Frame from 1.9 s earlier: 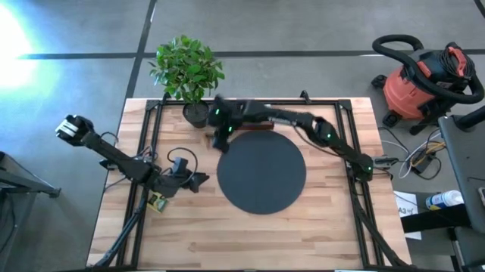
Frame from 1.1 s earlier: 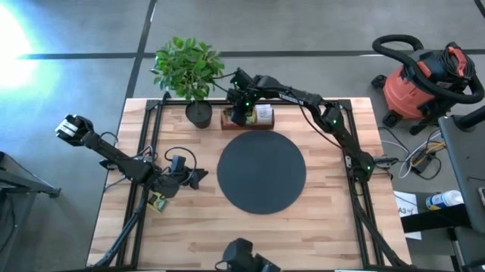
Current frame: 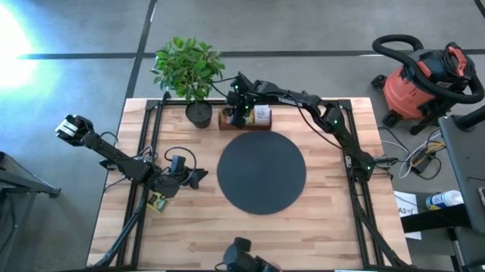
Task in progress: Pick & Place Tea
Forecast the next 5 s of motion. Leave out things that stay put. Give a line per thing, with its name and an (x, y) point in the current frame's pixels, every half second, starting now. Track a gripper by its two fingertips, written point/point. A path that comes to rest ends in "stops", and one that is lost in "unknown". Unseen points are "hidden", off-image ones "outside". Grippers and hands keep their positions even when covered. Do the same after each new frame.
green tea packet: (158, 202) (158, 202) (158, 202) (161, 202) (166, 201) (171, 201) (180, 198) (186, 198) (192, 195) (204, 191) (215, 188)
robot's left gripper: (204, 170)/(208, 171) (204, 170)/(208, 171) (205, 171)/(208, 172) (203, 181)/(206, 183) (164, 200)/(170, 202) (162, 200)/(167, 201) (188, 195)/(192, 195) (182, 201)/(186, 201) (181, 189)/(185, 189) (197, 184)/(200, 185) (204, 186)/(207, 186)
robot's right gripper: (229, 115)/(229, 115) (231, 121)/(231, 121) (230, 124)/(231, 119) (227, 130)/(228, 126) (224, 145)/(224, 139) (224, 149)/(223, 143) (225, 153)/(225, 147) (224, 173)/(223, 167) (222, 184)/(222, 179) (226, 182)/(228, 178) (224, 188)/(227, 184)

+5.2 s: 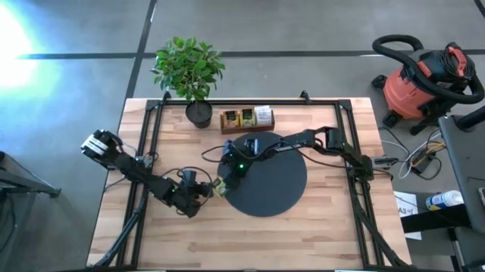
green tea packet: (220, 187) (222, 192) (221, 196) (218, 191) (233, 132) (243, 117) stops
robot's left gripper: (207, 185)/(211, 185) (213, 185)/(216, 185) (217, 182)/(220, 182) (217, 177)/(220, 177) (205, 161)/(207, 162) (206, 161)/(208, 162) (205, 160)/(208, 161) (205, 159)/(208, 160) (205, 159)/(208, 159) (212, 153)/(215, 154) (209, 155)/(209, 157)
robot's right gripper: (225, 188)/(228, 184) (227, 191)/(229, 188) (227, 190)/(227, 190) (224, 186)/(224, 186) (236, 128)/(236, 128) (250, 111)/(250, 111) (248, 109)/(248, 109) (254, 120)/(254, 120) (251, 121)/(253, 117) (271, 122)/(272, 117) (313, 143)/(313, 140)

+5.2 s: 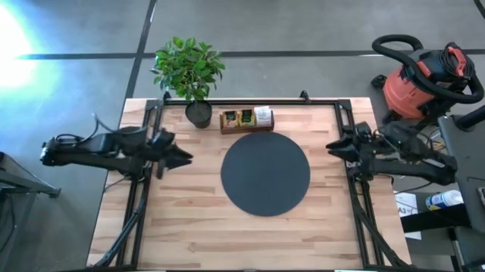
robot's left gripper: (196, 158)/(195, 161) (183, 153)/(181, 156) (193, 161)/(192, 164) stops
robot's right gripper: (326, 151)/(324, 147) (317, 154)/(314, 149) (308, 157)/(306, 154) (310, 158)/(308, 154) (309, 158)/(307, 155) (309, 158)/(307, 155) (309, 158)/(307, 155) (310, 163)/(309, 157) (309, 173)/(308, 167) stops

